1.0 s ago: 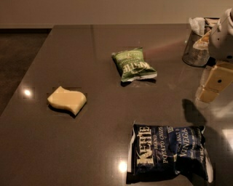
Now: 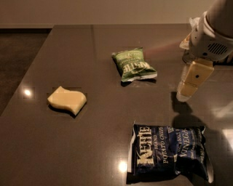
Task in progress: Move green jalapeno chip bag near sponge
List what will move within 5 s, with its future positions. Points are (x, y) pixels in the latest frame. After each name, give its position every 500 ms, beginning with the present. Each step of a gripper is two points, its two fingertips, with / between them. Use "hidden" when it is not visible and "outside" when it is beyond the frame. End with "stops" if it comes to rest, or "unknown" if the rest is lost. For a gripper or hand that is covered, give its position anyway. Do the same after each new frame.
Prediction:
green jalapeno chip bag: (133, 65) (133, 65) (133, 65) (133, 65) (133, 65) (133, 65) (133, 65) (132, 66) (128, 70) (113, 78) (103, 82)
robot gripper: (182, 99)/(180, 46) (169, 94)/(171, 49) (156, 88)/(161, 52) (147, 83)/(154, 55) (144, 82)/(152, 59) (142, 80)/(150, 62) (143, 76)/(147, 67) (141, 74)/(143, 71) (136, 77)/(137, 73) (124, 82)/(125, 77) (115, 84)/(116, 79)

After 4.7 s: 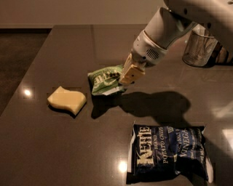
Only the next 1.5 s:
green jalapeno chip bag: (108, 81) (100, 82) (93, 84) (88, 85)
robot gripper: (121, 84)/(121, 78) (112, 85)/(113, 79) (104, 86)/(105, 80) (98, 86)/(99, 81)

